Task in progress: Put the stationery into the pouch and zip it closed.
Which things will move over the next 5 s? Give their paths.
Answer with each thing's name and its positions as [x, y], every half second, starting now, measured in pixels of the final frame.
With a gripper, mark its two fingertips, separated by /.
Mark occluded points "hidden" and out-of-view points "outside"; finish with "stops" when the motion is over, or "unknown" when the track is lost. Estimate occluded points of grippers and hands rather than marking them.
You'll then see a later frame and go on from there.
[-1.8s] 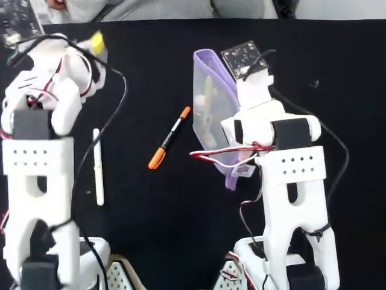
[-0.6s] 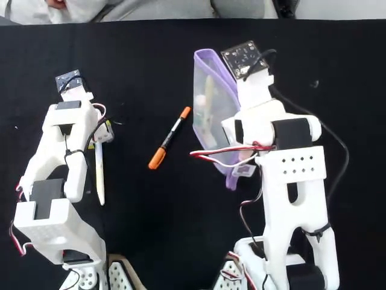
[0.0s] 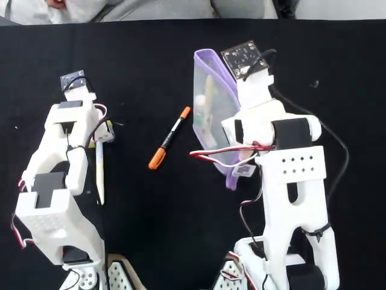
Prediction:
white pen: [100, 167] [103, 164] [122, 109] [141, 54] [169, 46] [197, 37] [213, 39] [210, 62] [203, 80] [230, 70] [241, 73]
translucent purple zipper pouch: [221, 115] [221, 115] [221, 115] [221, 115] [221, 115] [221, 115] [221, 115] [221, 115] [221, 115] [234, 113] [244, 116]
left gripper: [92, 145]/[108, 135] [97, 141]/[105, 138] [117, 82]/[127, 79] [138, 23]/[148, 20] [165, 14]/[177, 12] [192, 5]/[206, 5] [209, 0]/[224, 0] [207, 30]/[221, 32] [186, 22]/[211, 25] [145, 39]/[159, 37] [149, 45]/[157, 42]
right gripper: [234, 128]/[241, 126] [234, 128]/[241, 126] [234, 128]/[241, 126] [234, 128]/[241, 126] [234, 128]/[241, 126] [234, 128]/[241, 126] [234, 128]/[241, 126] [233, 129]/[241, 126] [234, 129]/[241, 126] [251, 124]/[258, 122] [261, 126]/[268, 125]

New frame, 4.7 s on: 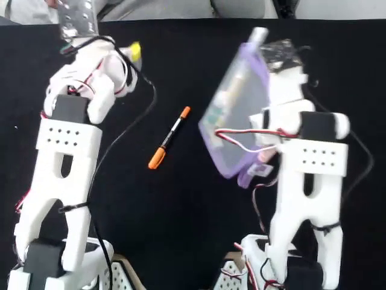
white pen: [240, 66] [242, 77] [244, 88] [244, 96] [243, 103] [249, 116] [253, 120] [256, 123] stops
translucent purple zipper pouch: [239, 113] [247, 118] [255, 124] [256, 127] [254, 128] [263, 127] [268, 127] stops
left gripper: [129, 46]/[138, 42] [162, 45]/[169, 41] [194, 44]/[200, 40] [217, 48]/[222, 44] [232, 54]/[237, 51] [210, 53]/[215, 50] [185, 72]/[194, 66] [162, 97]/[176, 88] [166, 107]/[181, 101] [171, 118]/[186, 114] [176, 119]/[188, 117]
right gripper: [258, 122]/[265, 121] [262, 129]/[270, 128] [267, 136]/[274, 134] [266, 141]/[273, 139] [261, 143]/[269, 141] [275, 139]/[282, 137] [280, 137]/[287, 136] stops

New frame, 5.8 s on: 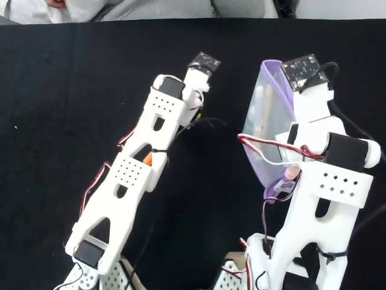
white pen: [257, 124] [250, 124] [244, 125] [241, 127] [237, 129] [236, 130] [235, 130] [234, 130] [233, 131] [232, 131] [225, 122]
orange and black marker: [167, 138] [155, 102] [159, 75] [187, 63] [214, 51] [223, 64] [227, 84] [224, 95] [228, 121] [233, 137] [225, 127]
translucent purple zipper pouch: [271, 127] [258, 124] [248, 123] [244, 126] [240, 128] [240, 129] [240, 129] [239, 129] [237, 129] [237, 129] [231, 119]
left gripper: [183, 121]/[191, 123] [161, 79]/[169, 78] [155, 46]/[165, 43] [176, 27]/[186, 24] [197, 9]/[207, 4] [209, 23]/[223, 18] [218, 45]/[238, 41] [188, 22]/[211, 20] [136, 13]/[153, 9] [137, 49]/[149, 42] [139, 70]/[149, 62]
right gripper: [283, 137]/[290, 135] [266, 133]/[273, 131] [254, 130]/[261, 128] [249, 130]/[256, 128] [243, 130]/[251, 128] [242, 131]/[250, 128] [242, 131]/[250, 128] [242, 131]/[249, 128] [242, 131]/[249, 128] [242, 131]/[249, 128] [234, 117]/[242, 114]

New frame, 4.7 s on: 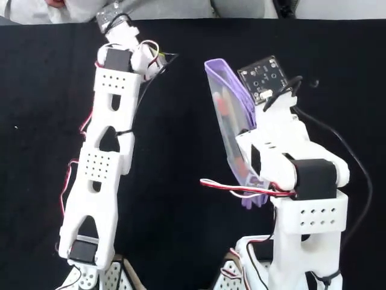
white pen: [232, 131] [217, 114] [198, 104] [181, 127] [182, 134] hidden hidden [214, 159] [216, 167] [198, 124] [182, 95]
orange and black marker: [233, 137] [217, 119] [198, 108] [184, 131] [184, 137] hidden hidden [220, 163] [223, 174] [206, 138] [189, 111]
translucent purple zipper pouch: [237, 129] [224, 110] [205, 98] [183, 120] [183, 127] [196, 143] [211, 158] [227, 164] [226, 167] [212, 125] [196, 96]
left gripper: [151, 67]/[162, 59] [131, 70]/[141, 62] [117, 71]/[125, 63] [119, 78]/[128, 71] [119, 79]/[128, 71] [119, 79]/[128, 71] [119, 79]/[128, 71] [119, 79]/[128, 71] [119, 79]/[128, 71] [114, 78]/[123, 70] [113, 77]/[121, 70]
right gripper: [242, 131]/[249, 128] [226, 105]/[234, 102] [204, 85]/[212, 82] [177, 109]/[184, 104] [176, 126]/[184, 121] [186, 139]/[194, 135] [203, 152]/[210, 148] [233, 163]/[240, 159] [236, 172]/[242, 168] [221, 124]/[228, 121] [200, 95]/[207, 91]

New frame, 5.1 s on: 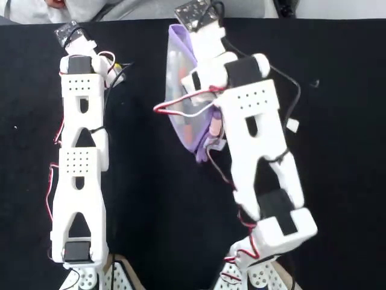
white pen: [179, 91] [180, 91] [187, 91] [202, 92] [238, 102] [242, 106] stops
orange and black marker: [186, 106] [186, 106] [193, 106] [211, 109] [233, 121] stops
translucent purple zipper pouch: [192, 91] [192, 91] [199, 89] [213, 86] [239, 108] stops
right gripper: [196, 90]/[203, 86] [197, 95]/[206, 90] [201, 115]/[220, 104] [204, 132]/[233, 116] [214, 144]/[237, 128] [244, 156]/[260, 144] [243, 152]/[257, 139] [241, 148]/[253, 135] [240, 138]/[250, 124] [234, 145]/[241, 131] [233, 145]/[236, 138]

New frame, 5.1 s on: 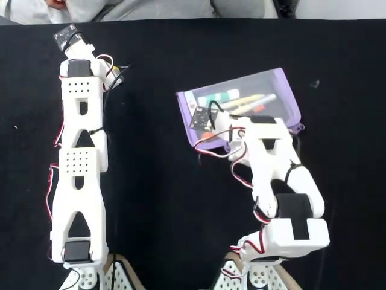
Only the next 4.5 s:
white pen: [243, 109] [242, 111] [222, 125] [214, 120] [207, 114] [202, 100] [193, 101] [202, 135] [204, 125] [203, 123]
orange and black marker: [233, 123] [232, 125] [203, 135] [206, 121] [209, 107] [207, 91] [197, 95] [212, 141] [201, 128] [200, 125]
translucent purple zipper pouch: [239, 109] [239, 108] [219, 127] [217, 118] [215, 109] [211, 95] [198, 91] [211, 127] [195, 127] [195, 124]
left gripper: [112, 79]/[120, 72] [112, 79]/[120, 72] [112, 79]/[120, 72] [109, 73]/[125, 68] [106, 68]/[130, 64] [102, 65]/[129, 62] [100, 69]/[125, 68] [74, 68]/[100, 62] [53, 64]/[80, 56] [84, 71]/[119, 69]
right gripper: [233, 144]/[236, 139] [232, 133]/[236, 128] [224, 107]/[229, 102] [228, 96]/[234, 92] [232, 86]/[239, 82] [233, 55]/[240, 52] [228, 8]/[238, 4] [228, 11]/[238, 7] [203, 13]/[213, 9] [195, 12]/[204, 8]

